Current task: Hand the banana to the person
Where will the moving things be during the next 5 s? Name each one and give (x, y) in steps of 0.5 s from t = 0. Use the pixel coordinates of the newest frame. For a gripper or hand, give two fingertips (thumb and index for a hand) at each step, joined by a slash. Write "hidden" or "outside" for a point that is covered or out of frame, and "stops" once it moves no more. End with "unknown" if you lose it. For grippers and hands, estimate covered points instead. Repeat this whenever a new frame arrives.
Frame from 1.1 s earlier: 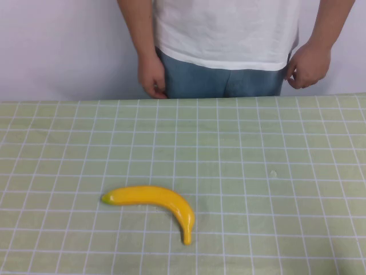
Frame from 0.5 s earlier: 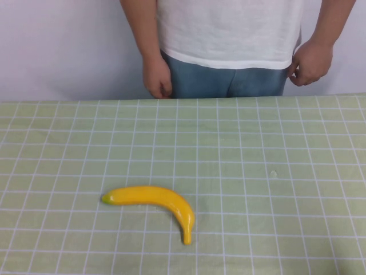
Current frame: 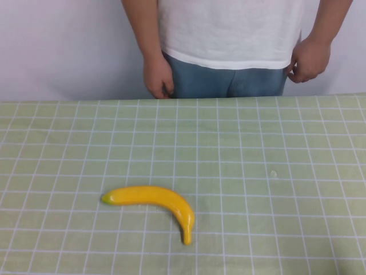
yellow banana: (157, 201) (157, 201) (157, 201) (157, 201) (157, 201) (157, 201) (158, 200) (164, 197) (167, 118) (181, 48) (184, 89)
hand on the left: (170, 93)/(168, 99) (176, 93)/(171, 99) (176, 94)/(172, 99) (177, 95)/(172, 100) (177, 95)/(173, 100) (176, 94)/(172, 99) (176, 93)/(174, 98) (186, 86)/(194, 93) (164, 95)/(192, 124) (142, 93)/(168, 137) (148, 93)/(168, 116)
robot's left gripper: outside outside outside outside (19, 162)/(21, 163) (102, 174)/(116, 200) (121, 194)/(133, 216) (122, 204)/(128, 216) (111, 122)/(121, 137) (130, 83)/(142, 93) (137, 121)/(148, 130)

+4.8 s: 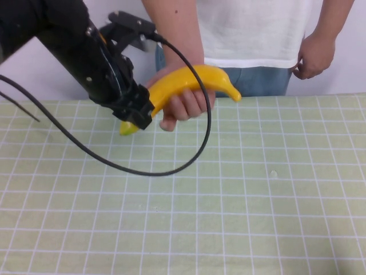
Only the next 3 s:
yellow banana: (179, 84) (191, 96) (193, 97) (189, 96) (186, 99) (193, 100) (192, 102)
hand on the left: (145, 90)/(164, 125) (153, 99)/(176, 103) (162, 104)/(180, 101) (158, 102)/(176, 99) (156, 103)/(174, 103) (162, 106)/(181, 104) (161, 107)/(180, 105)
robot's left gripper: (134, 117)/(145, 126) (126, 109)/(150, 128) (44, 91)/(49, 95) (5, 271)/(6, 271) outside outside outside

